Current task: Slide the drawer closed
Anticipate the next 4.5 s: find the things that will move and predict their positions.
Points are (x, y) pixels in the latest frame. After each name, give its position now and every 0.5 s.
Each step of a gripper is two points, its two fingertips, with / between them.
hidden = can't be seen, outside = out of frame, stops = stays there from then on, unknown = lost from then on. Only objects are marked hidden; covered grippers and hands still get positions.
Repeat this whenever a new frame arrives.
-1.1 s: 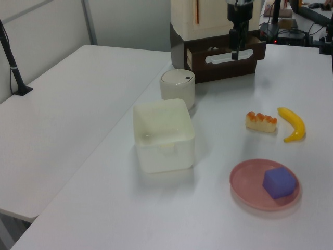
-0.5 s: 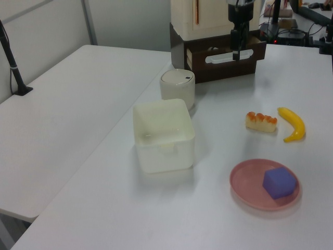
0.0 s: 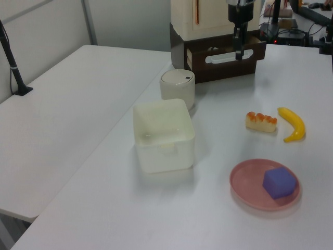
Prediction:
dark brown drawer with white handle: (226, 54) (226, 54) (226, 54) (226, 54) (226, 53) (222, 47) stops
gripper: (240, 55)/(239, 59) (242, 54)/(241, 55) (244, 54)/(243, 54) (242, 64)/(241, 64) (238, 66)/(237, 66) (239, 57)/(238, 57) (235, 57)/(233, 57) (229, 63)/(227, 64) (238, 49)/(232, 55) (246, 43)/(236, 54)

